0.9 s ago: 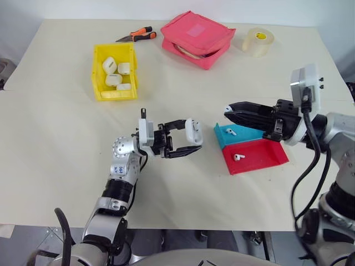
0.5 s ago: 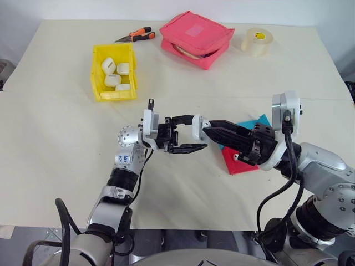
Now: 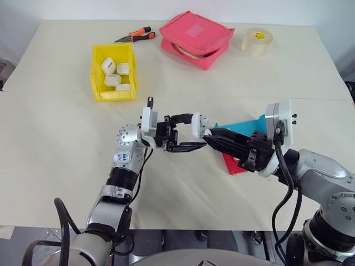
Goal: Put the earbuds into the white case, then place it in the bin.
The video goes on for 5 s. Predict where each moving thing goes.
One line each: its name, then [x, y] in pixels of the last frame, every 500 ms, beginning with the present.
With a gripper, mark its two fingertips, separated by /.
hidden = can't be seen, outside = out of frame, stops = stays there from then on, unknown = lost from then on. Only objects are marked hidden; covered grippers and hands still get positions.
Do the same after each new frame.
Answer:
white earbud charging case: [200, 126] [199, 128] [199, 128] [201, 123] hidden hidden hidden hidden [144, 76] [131, 73] [122, 71]
yellow bin of white cases: [114, 72] [114, 72] [114, 72] [114, 72] [114, 72] [114, 72] [114, 72] [114, 72] [114, 72] [116, 71] [122, 68]
left gripper: [199, 115]/[206, 144] [199, 118]/[205, 145] [199, 117]/[205, 145] [199, 113]/[209, 139] [202, 112]/[209, 138] [205, 113]/[208, 137] [202, 110]/[204, 133] [176, 94]/[183, 113] [150, 78]/[162, 94] [126, 68]/[142, 79] [111, 62]/[130, 71]
right gripper: [207, 130]/[202, 137] [205, 131]/[201, 138] [204, 129]/[198, 144] [213, 124]/[207, 139] [206, 123]/[202, 134] [194, 124]/[194, 130] [196, 125]/[197, 130] [228, 123]/[224, 137] [260, 121]/[251, 144] [270, 118]/[258, 145] [268, 116]/[256, 142]

